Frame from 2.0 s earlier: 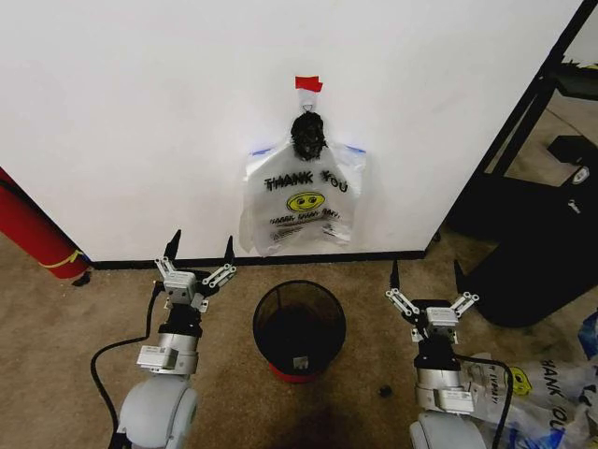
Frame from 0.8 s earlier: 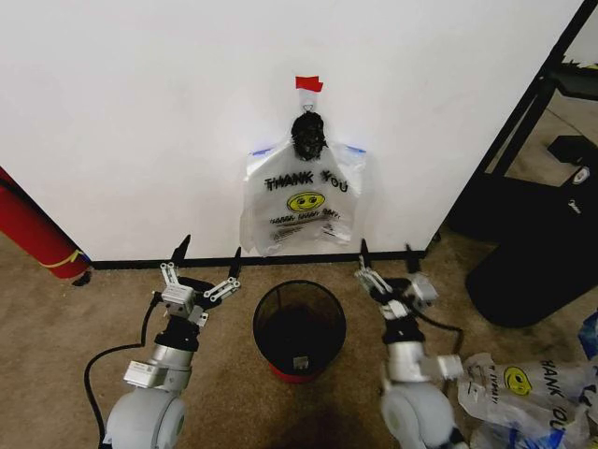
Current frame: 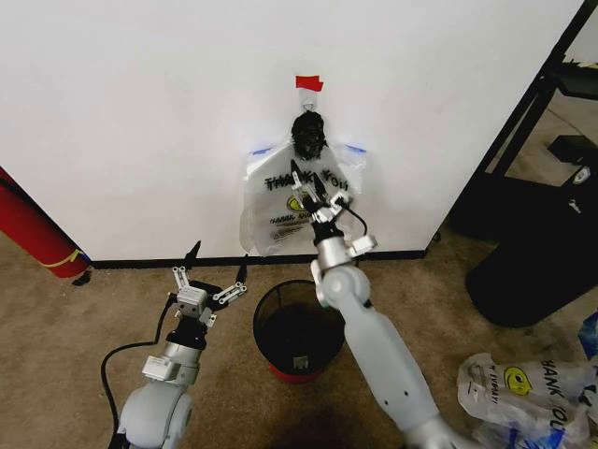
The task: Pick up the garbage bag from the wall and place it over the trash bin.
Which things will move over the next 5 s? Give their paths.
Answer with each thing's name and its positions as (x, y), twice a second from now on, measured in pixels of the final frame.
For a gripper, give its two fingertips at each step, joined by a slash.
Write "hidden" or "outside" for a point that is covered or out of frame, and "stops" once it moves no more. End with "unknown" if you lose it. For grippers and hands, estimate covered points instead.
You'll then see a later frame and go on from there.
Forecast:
translucent smiley plastic bag with blue handles: (304, 195) (304, 195) (304, 195) (304, 195) (304, 196) (306, 199) (310, 204) (314, 208) stops
robot's left gripper: (201, 244)/(245, 256) (196, 243)/(241, 255) (197, 243)/(241, 255) (197, 244)/(241, 256) (197, 247)/(242, 259) (193, 247)/(238, 259) (189, 250)/(236, 261) (193, 254)/(239, 265) (186, 251)/(232, 261) (190, 251)/(236, 261) (190, 252)/(236, 263)
robot's right gripper: (312, 171)/(294, 161) (311, 158)/(292, 146) (314, 157)/(295, 145) (310, 149)/(301, 144) (308, 152)/(308, 152) (318, 195)/(318, 195) (334, 255)/(334, 255) (353, 291)/(353, 291) (347, 318)/(347, 318) (354, 297)/(354, 297) (360, 292)/(351, 300)

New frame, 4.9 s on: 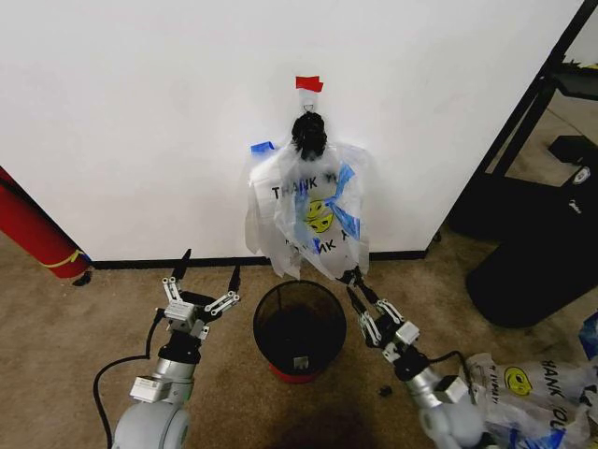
robot's left gripper: (191, 252)/(237, 262) (194, 252)/(240, 262) (197, 253)/(242, 264) (196, 250)/(240, 261) (195, 251)/(239, 262) (194, 251)/(239, 262) (232, 222)/(273, 245) (296, 204)/(320, 235) (284, 216)/(298, 241) (285, 216)/(291, 225) (281, 211)/(281, 211)
robot's right gripper: (356, 284)/(351, 289) (399, 267)/(373, 288) (372, 216)/(341, 244) (346, 200)/(321, 227) (343, 211)/(329, 226) (351, 222)/(349, 223) (369, 206)/(368, 206) (363, 215)/(363, 215) (357, 213)/(357, 213) (360, 214)/(360, 214) (366, 215)/(366, 215)

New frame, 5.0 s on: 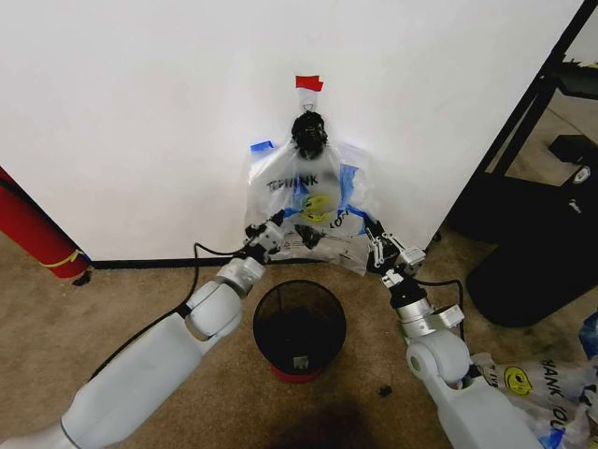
translucent smiley plastic bag with blue handles: (315, 209) (320, 211) (322, 212) (320, 214) (320, 213) (322, 215) (323, 216) (323, 220) (319, 232) (314, 268) (309, 292)
robot's left gripper: (281, 211)/(281, 211) (278, 219)/(278, 219) (281, 209)/(288, 213) (295, 201)/(310, 229) (285, 200)/(293, 230) (276, 221)/(279, 231) (285, 212)/(286, 212) (299, 234)/(299, 234) (261, 240)/(261, 240) (229, 247)/(230, 247) (225, 238)/(225, 238)
robot's right gripper: (366, 215)/(366, 215) (384, 222)/(384, 222) (392, 218)/(392, 218) (382, 219)/(382, 219) (381, 219)/(381, 219) (380, 221)/(380, 221) (387, 223)/(386, 223) (396, 231)/(396, 231) (381, 276)/(381, 276) (378, 315)/(378, 315) (380, 270)/(380, 270)

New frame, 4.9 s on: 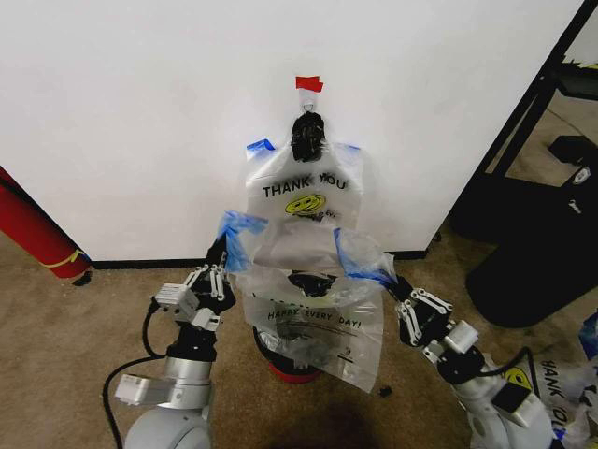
translucent smiley plastic bag with blue handles: (311, 294) (301, 287) (295, 272) (298, 288) (300, 305) (304, 320) (308, 336) (305, 344) (298, 339) stops
robot's left gripper: (223, 236)/(223, 236) (214, 233)/(215, 233) (212, 233)/(213, 233) (221, 257)/(221, 257) (246, 299)/(246, 299) (254, 316)/(254, 316) (233, 343)/(234, 343) (231, 345)/(231, 346) (223, 344)/(223, 345) (224, 348)/(224, 348) (222, 342)/(222, 342)
robot's right gripper: (382, 272)/(382, 272) (366, 269)/(366, 269) (358, 271)/(358, 271) (318, 309)/(318, 309) (349, 330)/(349, 330) (361, 363)/(361, 363) (373, 371)/(372, 372) (379, 380)/(379, 380) (367, 345)/(367, 345) (373, 389)/(373, 389) (372, 337)/(372, 337)

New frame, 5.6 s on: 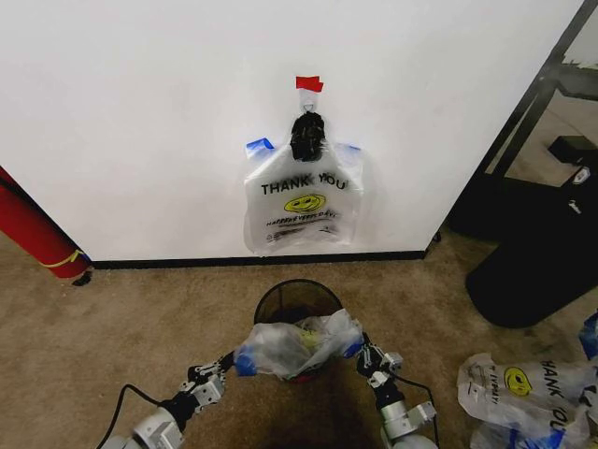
robot's left gripper: (235, 351)/(235, 351) (237, 355)/(243, 373) (243, 354)/(241, 398) (232, 347)/(221, 392) (234, 353)/(223, 398) (234, 353)/(222, 398) (231, 246)/(249, 291) (255, 267)/(278, 296) (269, 269)/(291, 289) (286, 290)/(296, 301) (271, 291)/(271, 291)
robot's right gripper: (356, 327)/(356, 327) (386, 345)/(373, 351) (396, 355)/(369, 386) (415, 326)/(391, 361) (411, 321)/(395, 353) (429, 332)/(411, 366) (435, 281)/(391, 303) (469, 215)/(412, 232) (477, 221)/(419, 236) (473, 228)/(415, 245) (469, 232)/(412, 250)

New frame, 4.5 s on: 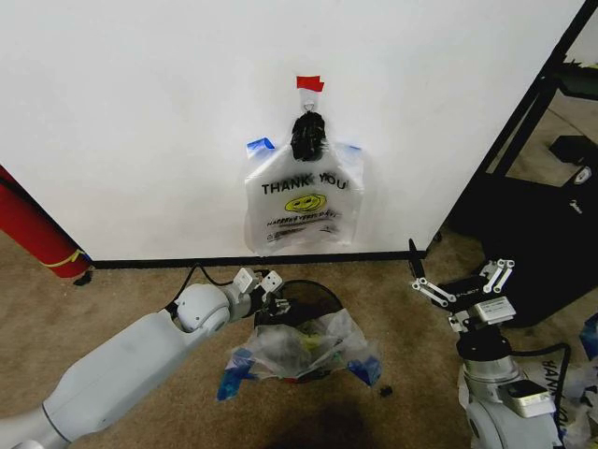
translucent smiley plastic bag with blue handles: (302, 351) (304, 346) (310, 346) (305, 339) (301, 338) (302, 339) (302, 339) (302, 338) (302, 337) (302, 333) (299, 328)
black mesh trash bin with red base: (299, 330) (296, 325) (288, 329) (281, 329) stops
robot's left gripper: (286, 290)/(296, 301) (271, 291)/(271, 291) (251, 315)/(251, 315) (244, 331)/(244, 331) (234, 318)/(245, 313) (287, 274)/(318, 297) (314, 309)/(347, 328) (313, 311)/(331, 322) (327, 319)/(327, 320) (305, 291)/(305, 291) (282, 285)/(283, 285)
robot's right gripper: (473, 228)/(415, 245) (469, 232)/(412, 250) (466, 235)/(408, 254) (463, 241)/(405, 262) (462, 242)/(405, 262) (503, 243)/(446, 247) (512, 254)/(457, 254) (502, 255)/(449, 255) (500, 255)/(447, 256) (453, 266)/(411, 270) (391, 285)/(360, 295)

